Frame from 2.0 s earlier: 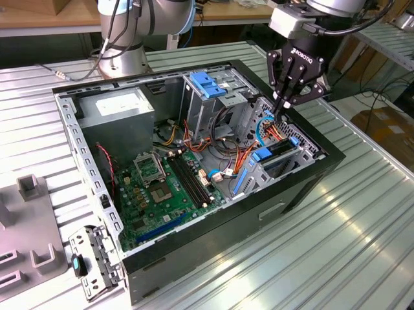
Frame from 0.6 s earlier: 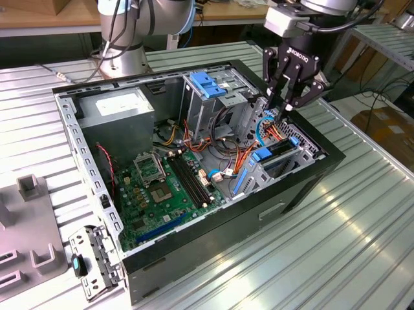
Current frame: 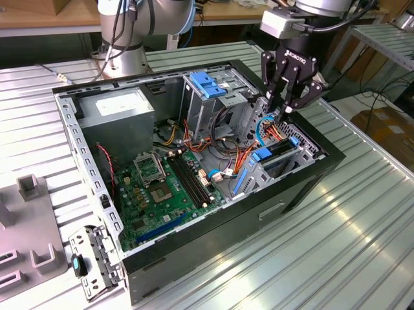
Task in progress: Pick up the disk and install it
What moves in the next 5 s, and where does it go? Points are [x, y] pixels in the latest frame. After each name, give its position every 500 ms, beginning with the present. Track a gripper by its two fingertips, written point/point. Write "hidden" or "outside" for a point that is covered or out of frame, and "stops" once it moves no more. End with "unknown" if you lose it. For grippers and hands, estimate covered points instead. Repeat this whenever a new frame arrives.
gripper: [273, 112]/[284, 120] [276, 118]/[282, 121] [279, 122]/[283, 124] [279, 125]/[285, 128] [281, 127]/[284, 129] [281, 128]/[284, 130] [279, 129]/[281, 130] stops

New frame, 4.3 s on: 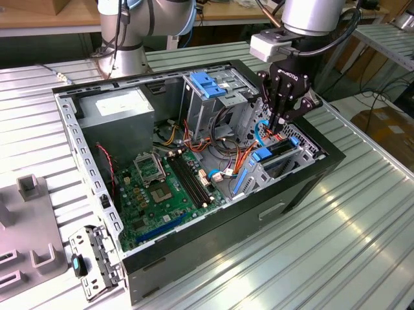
gripper: [276, 128]/[278, 130] [276, 128]/[278, 130] [276, 128]/[278, 130] [278, 132]/[280, 133] [279, 135]/[281, 137] [279, 137]/[281, 139] [279, 138]/[281, 140] stops

